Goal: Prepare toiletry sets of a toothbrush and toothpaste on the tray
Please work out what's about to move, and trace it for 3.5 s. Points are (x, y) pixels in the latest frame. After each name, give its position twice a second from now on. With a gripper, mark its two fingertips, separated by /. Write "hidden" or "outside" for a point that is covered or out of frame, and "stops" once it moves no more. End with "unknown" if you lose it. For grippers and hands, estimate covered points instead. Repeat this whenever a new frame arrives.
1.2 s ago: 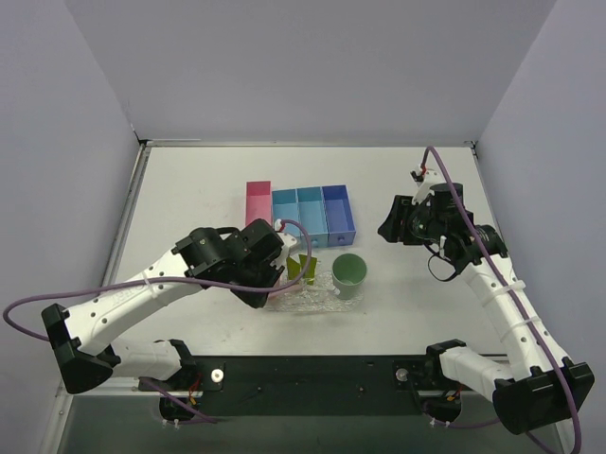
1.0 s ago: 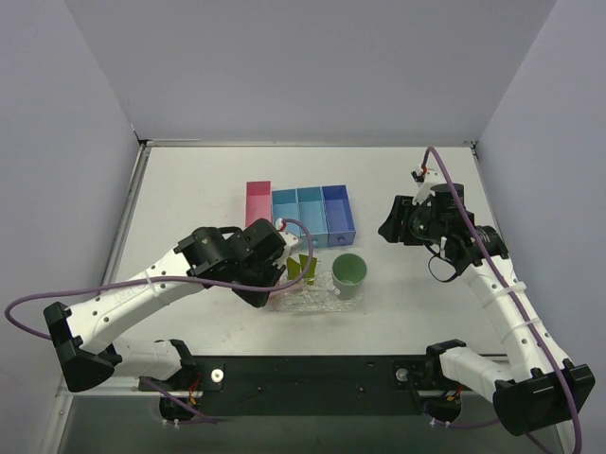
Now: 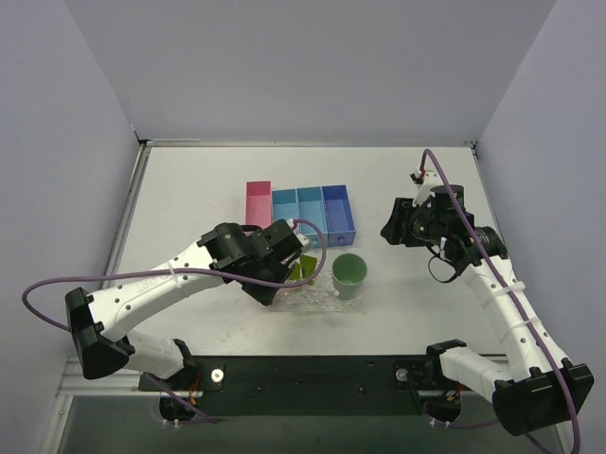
robot's left gripper: (264, 298)/(269, 302) (265, 298)/(271, 302) (266, 298)/(272, 302) (266, 297)/(273, 303) (263, 292)/(280, 306) (264, 284)/(287, 302) (246, 258)/(272, 269) (203, 224)/(233, 225)
robot's right gripper: (383, 232)/(398, 231) (384, 233)/(399, 233) (384, 232)/(399, 232) (385, 233)/(400, 232) (385, 233)/(401, 232) (383, 233)/(401, 233) (388, 230)/(407, 231) (408, 220)/(428, 223)

